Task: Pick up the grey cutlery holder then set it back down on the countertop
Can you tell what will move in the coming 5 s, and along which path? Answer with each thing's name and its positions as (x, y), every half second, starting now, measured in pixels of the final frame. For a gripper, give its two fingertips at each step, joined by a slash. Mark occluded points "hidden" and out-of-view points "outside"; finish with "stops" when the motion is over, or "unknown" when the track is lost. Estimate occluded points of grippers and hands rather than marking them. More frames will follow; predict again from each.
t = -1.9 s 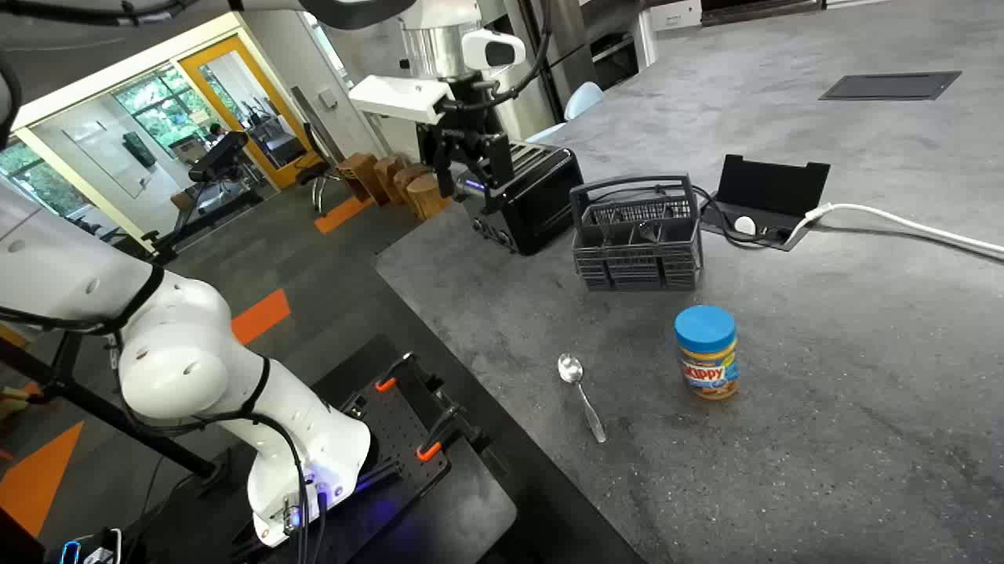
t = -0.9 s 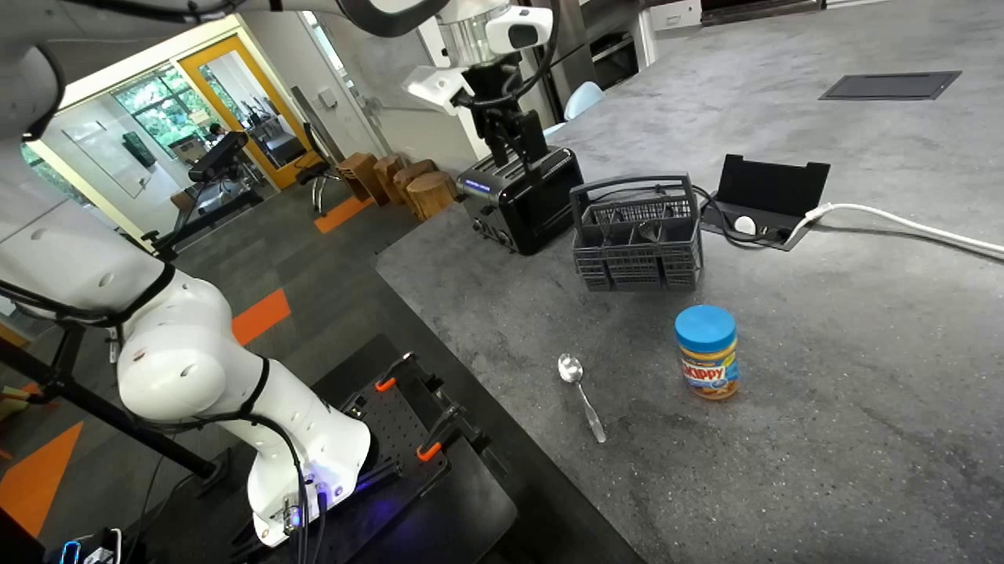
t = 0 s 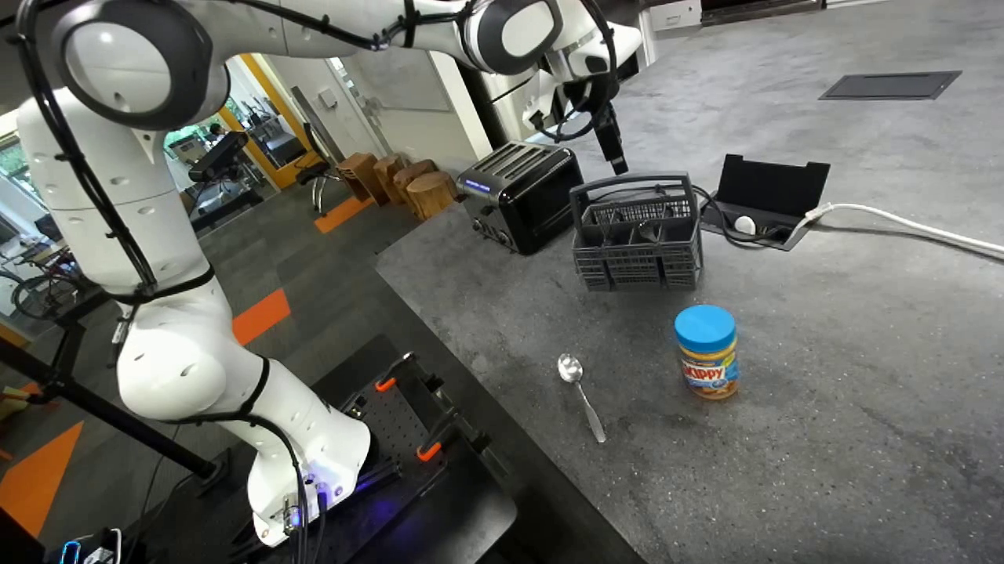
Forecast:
grey cutlery holder: (637, 241) (637, 241) (637, 241) (637, 241) (637, 240) (635, 231) (634, 220) (627, 207) (617, 202) (613, 218) (615, 226)
gripper: (623, 170)/(616, 144) (620, 181)/(619, 154) (619, 180)/(618, 153) (624, 187)/(622, 159) (629, 192)/(628, 174) (627, 185)/(627, 182) (625, 177)/(625, 174) (615, 159)/(616, 156) (603, 158)/(604, 154) (598, 173)/(600, 170) (591, 178)/(593, 174)

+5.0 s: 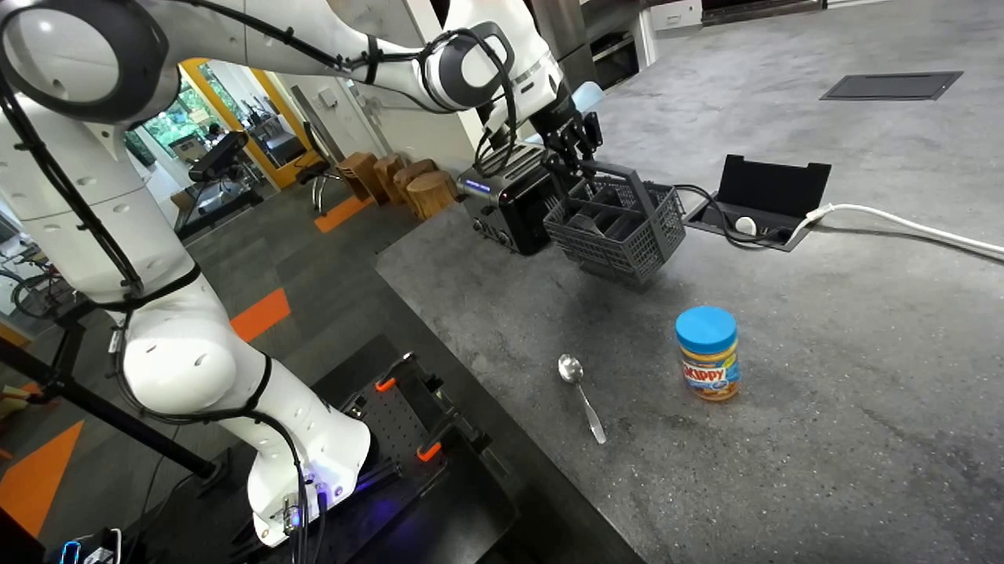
grey cutlery holder: (615, 226) (614, 224) (610, 227) (602, 232) (595, 233) (626, 253) (636, 260) (639, 264) (642, 268) (635, 262) (628, 256)
gripper: (591, 178)/(593, 174) (584, 172)/(587, 168) (581, 180)/(585, 177) (579, 180)/(584, 177) (574, 183)/(579, 181) (600, 192)/(605, 192) (615, 202)/(621, 202) (617, 216)/(622, 217) (619, 216)/(624, 216) (613, 200)/(618, 201) (605, 193)/(609, 194)

